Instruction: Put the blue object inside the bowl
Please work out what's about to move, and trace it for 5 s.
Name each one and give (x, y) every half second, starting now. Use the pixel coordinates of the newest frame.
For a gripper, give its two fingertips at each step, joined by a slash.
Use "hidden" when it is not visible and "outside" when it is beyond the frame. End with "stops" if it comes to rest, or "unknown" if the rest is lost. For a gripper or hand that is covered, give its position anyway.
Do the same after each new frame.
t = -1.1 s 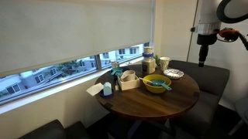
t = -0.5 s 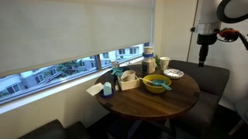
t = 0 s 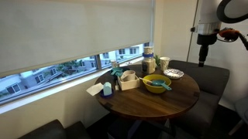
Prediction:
teal measuring cup: (160, 84) (160, 84) (160, 84) (160, 84) (160, 84) (160, 84) (160, 84) (160, 84) (160, 82) (159, 78) (164, 62)
gripper: (202, 60)/(201, 66) (202, 60)/(201, 66) (202, 60)/(200, 66) (190, 62)/(186, 67) (179, 65)/(174, 71) (179, 66)/(173, 70) (174, 71)/(166, 74) (167, 78)/(161, 80) (163, 81)/(160, 82) (162, 77)/(161, 77) (169, 61)/(168, 61)

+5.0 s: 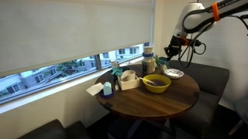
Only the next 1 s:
teal measuring cup: (164, 62) (169, 66) (172, 73)
gripper: (169, 61)/(168, 61) (175, 64)/(175, 64) (179, 71)/(175, 71)

